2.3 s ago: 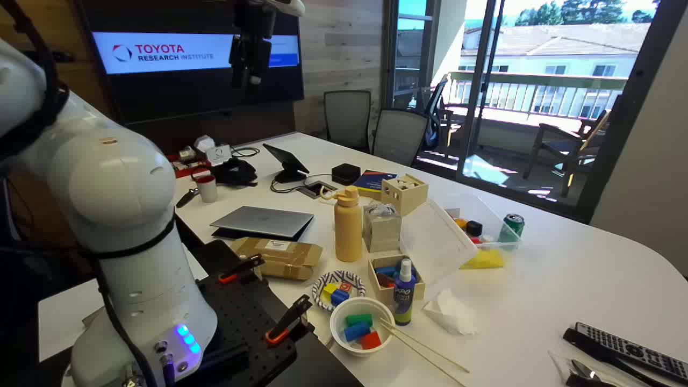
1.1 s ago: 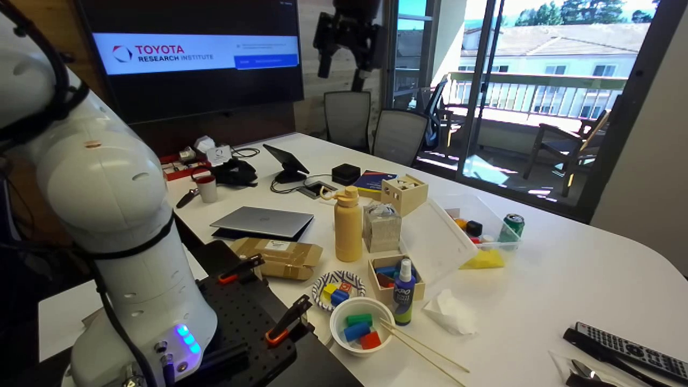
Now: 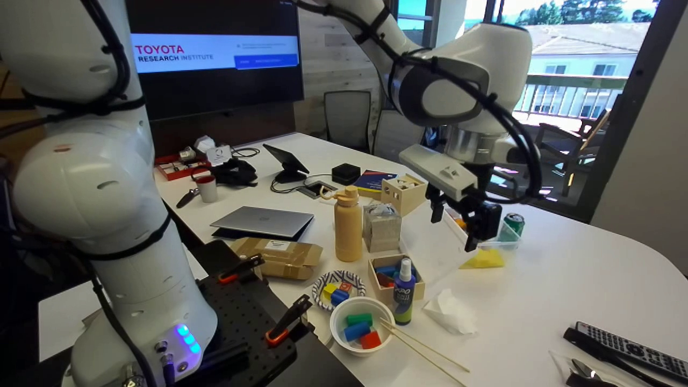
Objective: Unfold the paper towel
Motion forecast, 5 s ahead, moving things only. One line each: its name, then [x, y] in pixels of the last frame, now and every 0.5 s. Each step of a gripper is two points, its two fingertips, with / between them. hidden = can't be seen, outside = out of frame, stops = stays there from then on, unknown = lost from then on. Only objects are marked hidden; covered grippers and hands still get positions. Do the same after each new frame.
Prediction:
white paper towel: [451, 313] [451, 313] [451, 313] [451, 313] [451, 313] [452, 313] [453, 312] [454, 312] [455, 311] [461, 304] [467, 298]
gripper: [470, 249]/[437, 224] [455, 268]/[427, 239] [463, 265]/[438, 238] [468, 295]/[449, 268] [465, 321]/[448, 292] [465, 330]/[450, 302] [461, 328]/[454, 315] [456, 323]/[456, 323] [467, 319]/[467, 318] [485, 309]/[485, 309] [487, 291]/[487, 290]

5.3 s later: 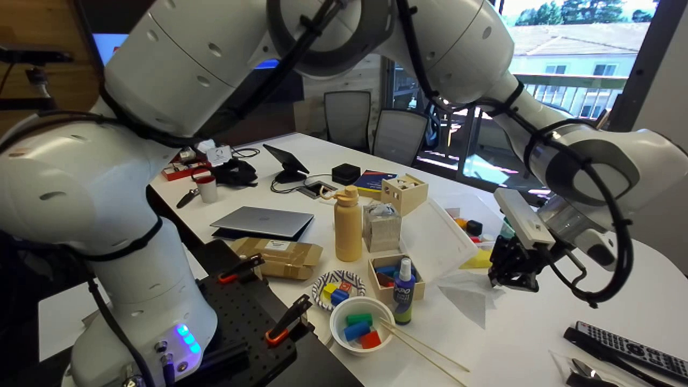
white paper towel: [470, 295] [487, 304] [492, 331] [478, 356] [473, 365] [473, 366] [473, 367] [473, 367] [473, 367] [474, 365] [477, 363]
gripper: [485, 287]/[485, 287] [495, 296]/[495, 296] [498, 319]/[498, 319] [483, 341]/[482, 337] [477, 339]/[474, 330] [464, 358]/[467, 349] [473, 382]/[482, 366] [465, 379]/[472, 367] [464, 380]/[466, 378] [468, 368]/[468, 368] [483, 342]/[484, 341]

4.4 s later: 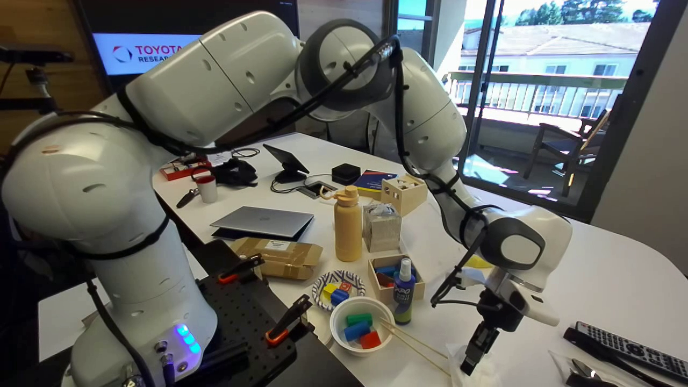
white paper towel: [473, 365] [476, 363] [483, 357] [485, 354] [483, 348] stops
gripper: [467, 373]/[467, 372] [479, 346]/[479, 346] [496, 328]/[496, 328] [499, 323]/[499, 323] [501, 313]/[501, 312] [489, 319]/[489, 307] [494, 321]/[493, 295] [521, 326]/[515, 294] [511, 343]/[503, 306] [499, 362]/[488, 323] [506, 365]/[493, 327]

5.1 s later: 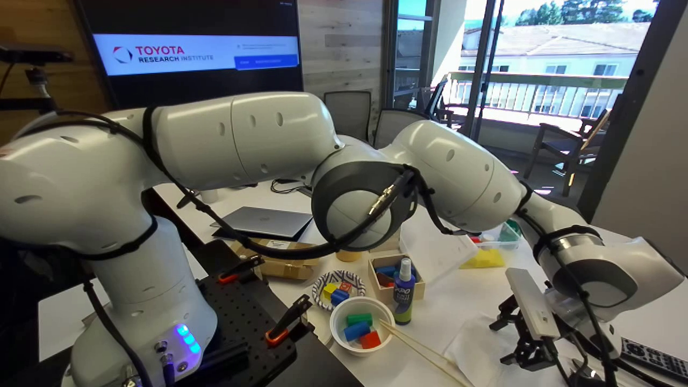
white paper towel: [478, 348] [478, 348] [478, 348] [477, 345] [470, 333] [476, 328] [470, 331] [466, 330] [457, 328] [453, 330] [449, 328]
gripper: [504, 362]/[493, 330] [497, 348]/[493, 339] [494, 336]/[494, 336] [489, 315]/[489, 314] [483, 305]/[483, 304] [483, 298]/[483, 298] [473, 301]/[473, 301] [470, 295]/[470, 295] [461, 289]/[461, 289] [447, 290]/[447, 290] [431, 290]/[431, 290]

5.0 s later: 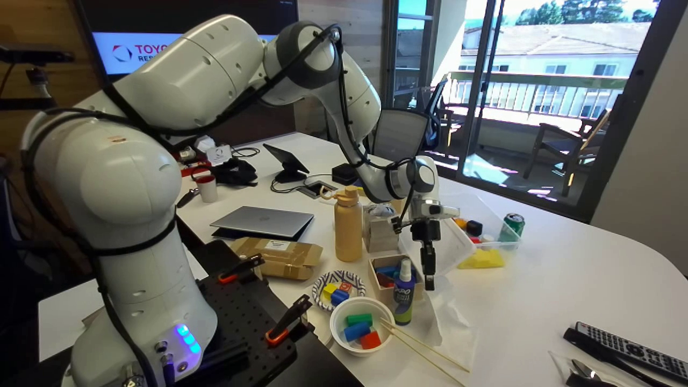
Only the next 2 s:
gripper: [431, 290]/[431, 290] [422, 287]/[420, 286] [424, 281]/[420, 279] [449, 277]/[439, 268] [469, 279]/[448, 261]

